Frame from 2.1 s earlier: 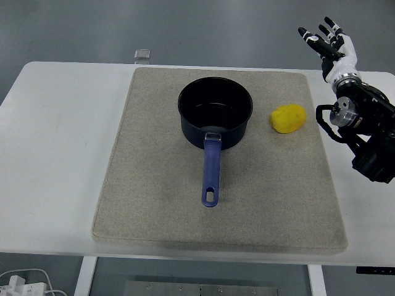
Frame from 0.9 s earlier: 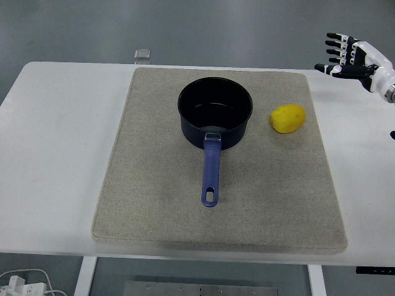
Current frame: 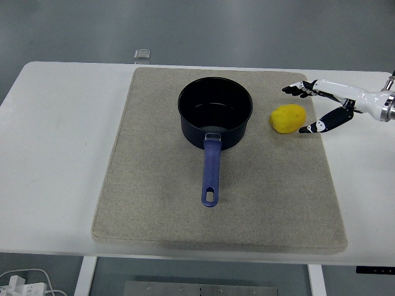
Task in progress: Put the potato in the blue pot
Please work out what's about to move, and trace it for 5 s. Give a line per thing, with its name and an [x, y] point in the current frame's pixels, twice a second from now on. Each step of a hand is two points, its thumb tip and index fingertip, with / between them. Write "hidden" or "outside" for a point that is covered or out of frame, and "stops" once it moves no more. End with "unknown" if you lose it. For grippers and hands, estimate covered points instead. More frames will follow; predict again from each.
yellow potato: [288, 118] [288, 118] [288, 118] [288, 118] [288, 118] [288, 118] [288, 115] [284, 101] [258, 85] [225, 79] [214, 87]
white and black robot hand: [299, 131]/[283, 90] [280, 127]/[262, 88] [279, 130]/[263, 93] [282, 136]/[266, 99] [284, 132]/[269, 98] [289, 132]/[276, 102] [290, 128]/[277, 102] [286, 113]/[274, 87] [261, 98]/[247, 71] [230, 92]/[213, 65] [220, 101]/[202, 74]

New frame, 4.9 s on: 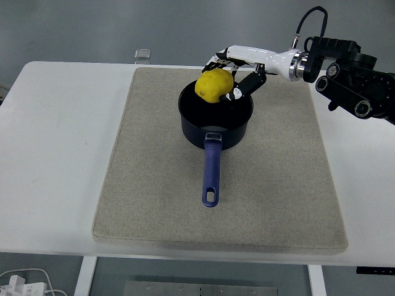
yellow potato: [214, 85] [210, 99] [207, 102] [209, 100] [211, 97] [216, 113] [222, 112] [226, 107] stops
blue pot with handle: [215, 121] [215, 121] [215, 121] [215, 121] [215, 121] [215, 121] [216, 116] [218, 112] stops
white and black robot hand: [220, 99]/[202, 72] [217, 112]/[200, 85] [212, 115]/[196, 87] [214, 113]/[199, 85] [215, 110]/[199, 81] [218, 114]/[201, 78] [235, 104]/[220, 67] [272, 77]/[272, 39] [286, 83]/[289, 47] [298, 90]/[302, 56] [308, 80]/[321, 50]

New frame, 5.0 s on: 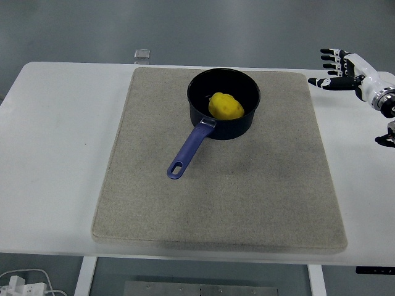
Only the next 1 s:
white and black robot hand: [309, 80]/[321, 51] [298, 72]/[315, 48] [288, 79]/[309, 60]

